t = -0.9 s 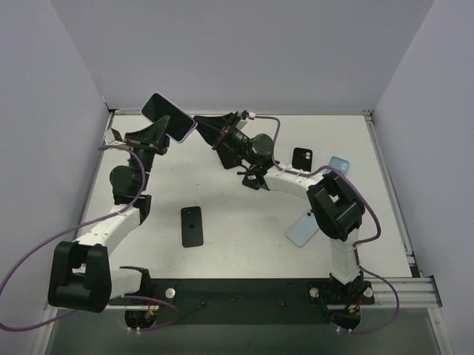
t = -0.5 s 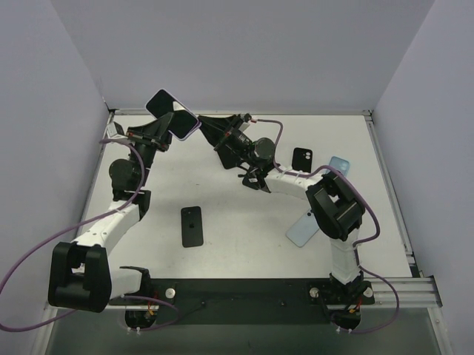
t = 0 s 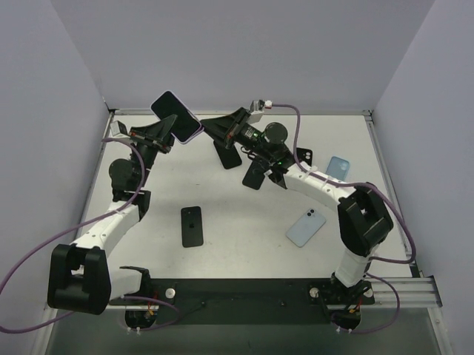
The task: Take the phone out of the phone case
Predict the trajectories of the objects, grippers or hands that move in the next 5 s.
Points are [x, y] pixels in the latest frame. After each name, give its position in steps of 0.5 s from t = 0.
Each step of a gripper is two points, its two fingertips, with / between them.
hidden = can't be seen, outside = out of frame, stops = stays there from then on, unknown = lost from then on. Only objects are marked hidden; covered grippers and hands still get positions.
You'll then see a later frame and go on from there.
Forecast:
purple phone: [177, 117] [177, 118] [184, 123] [205, 156] [241, 168] [234, 182] [226, 196] [220, 206] stops
lavender phone case: [177, 117] [177, 118] [184, 123] [205, 156] [243, 168] [235, 182] [227, 196] [221, 206] stops
robot's left gripper: [178, 116]/[176, 114] [178, 117]/[177, 116] [186, 122]/[184, 121] [210, 159]/[204, 147] [192, 175]/[199, 164] [194, 203]/[207, 191] [205, 214]/[218, 203] [209, 217]/[220, 206] [210, 220]/[219, 211] [212, 215]/[218, 210] [209, 217]/[214, 213]
robot's right gripper: [199, 125]/[199, 127] [197, 127]/[198, 129] [194, 137]/[195, 139] [215, 164]/[216, 165] [248, 175]/[250, 176] [239, 202]/[242, 201] [237, 210]/[240, 209] [230, 217]/[232, 216] [221, 219]/[224, 217] [219, 218]/[222, 218] [217, 218]/[219, 217]

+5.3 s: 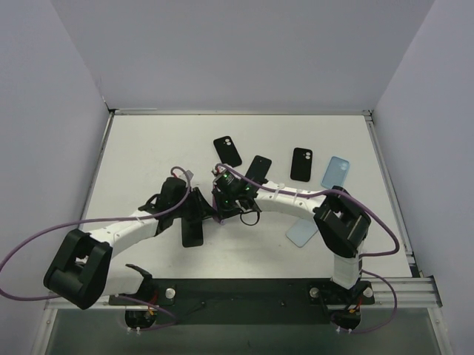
purple phone: [218, 205] [219, 202] [220, 200] [220, 199] [221, 198] [221, 196] [213, 194] [198, 186] [188, 170] [189, 165] [193, 163]
lavender phone case: [218, 205] [220, 202] [221, 200] [221, 199] [221, 198] [223, 196] [228, 199] [235, 209] [236, 220] stops
robot's left gripper: [213, 215]/[217, 213] [217, 213]/[220, 212] [215, 209]/[217, 209] [212, 210]/[215, 210] [215, 209]/[218, 209] [217, 208]/[219, 207] [206, 207]/[209, 207] [191, 199]/[193, 199] [180, 178]/[182, 177] [183, 169]/[189, 164] [177, 171]/[194, 162]
robot's right gripper: [219, 218]/[222, 217] [223, 216]/[226, 215] [223, 213]/[226, 212] [221, 214]/[223, 214] [223, 212]/[225, 212] [225, 210]/[227, 210] [237, 211]/[239, 211] [243, 216]/[246, 216] [238, 230]/[249, 229] [257, 211]/[283, 209] [267, 196]/[296, 196]

